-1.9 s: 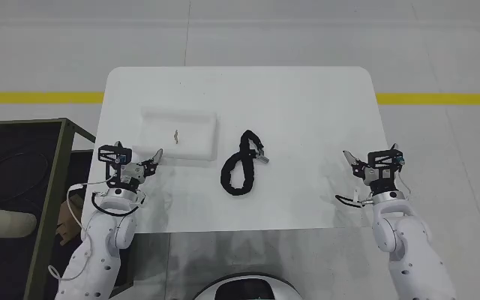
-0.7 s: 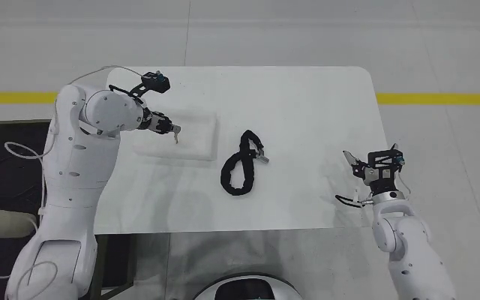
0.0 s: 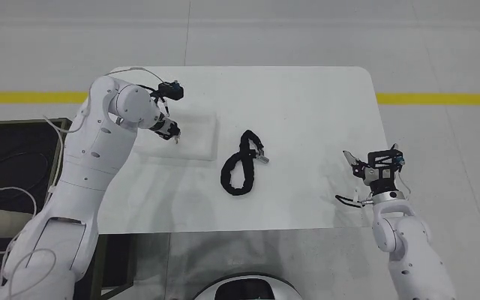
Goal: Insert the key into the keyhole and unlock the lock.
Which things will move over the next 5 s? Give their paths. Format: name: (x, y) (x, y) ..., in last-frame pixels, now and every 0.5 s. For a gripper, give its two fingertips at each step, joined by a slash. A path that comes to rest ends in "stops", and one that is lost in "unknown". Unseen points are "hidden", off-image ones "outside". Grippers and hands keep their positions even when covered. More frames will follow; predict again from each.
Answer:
small metal key: (176, 136) (169, 126) (170, 121) (173, 136) stops
black chain lock: (243, 164) (243, 164) (243, 164) (243, 164) (243, 164) (243, 164) (243, 164) (243, 164) (243, 163) (245, 158) (249, 151)
robot's left gripper: (172, 132)/(182, 136) (168, 122)/(169, 122) (164, 118)/(164, 118) (165, 132)/(165, 132) stops
robot's right gripper: (342, 152)/(392, 146) (342, 152)/(392, 146) (342, 152)/(392, 146) (342, 152)/(392, 146) (260, 177)/(287, 142) (227, 192)/(248, 146) (235, 190)/(245, 147) (235, 180)/(244, 143) (240, 171)/(247, 143) (244, 164)/(250, 143) (249, 146)/(249, 145)

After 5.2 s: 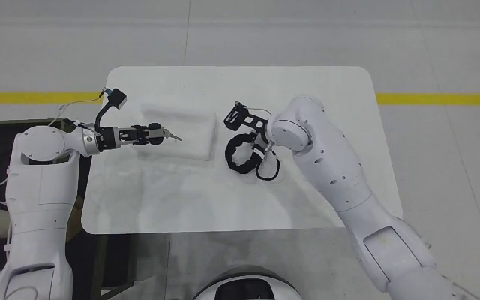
small metal key: (173, 136) (173, 136) (173, 136) (173, 136) (173, 136) (173, 136) (178, 134) (204, 125) (226, 118) (235, 122) (242, 124)
black chain lock: (251, 148) (249, 156) (249, 156) (252, 153) (254, 148) (258, 133) (260, 134) (264, 124) (270, 115) stops
robot's left gripper: (165, 132)/(165, 132) (165, 132)/(165, 132) (165, 132)/(165, 132) (165, 132)/(165, 132) (165, 132)/(165, 132) (165, 132)/(165, 132) (173, 130)/(173, 130) (215, 118)/(215, 118) (219, 121)/(219, 121) (230, 127)/(230, 127) (233, 126)/(233, 126)
robot's right gripper: (253, 144)/(254, 143) (249, 158)/(260, 144) (254, 158)/(263, 146) (258, 147)/(259, 146) (255, 144)/(256, 143) (263, 131)/(263, 131) (263, 131)/(263, 131) (271, 109)/(271, 109) (278, 105)/(278, 105) (282, 102)/(282, 102) (278, 105)/(278, 105)

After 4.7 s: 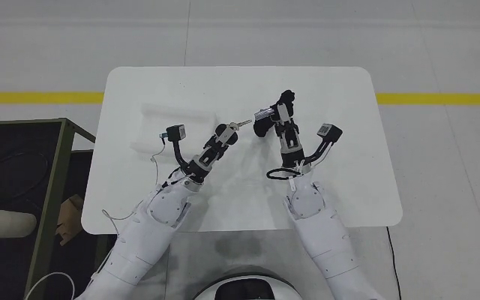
small metal key: (241, 124) (242, 124) (243, 124) (245, 126) (246, 127) (248, 128) (251, 129) (256, 129) (256, 136) (254, 142) (254, 140)
black chain lock: (273, 114) (271, 115) (269, 115) (267, 115) (266, 115) (266, 118) (265, 121) (264, 128) (266, 132) stops
robot's left gripper: (232, 127)/(232, 127) (234, 126)/(234, 126) (235, 127)/(235, 127) (240, 131)/(240, 131) (243, 133)/(243, 133) (242, 132)/(242, 133) (245, 134)/(245, 135) (248, 137)/(249, 138) (217, 121)/(215, 127) (213, 121)/(199, 125) (213, 121)/(199, 125)
robot's right gripper: (279, 104)/(279, 104) (277, 105)/(276, 105) (275, 106)/(274, 106) (271, 105)/(271, 106) (270, 105)/(269, 105) (271, 107)/(271, 107) (271, 107)/(271, 107) (275, 107)/(275, 107) (278, 114)/(278, 114) (276, 112)/(290, 122) (294, 105)/(303, 113)

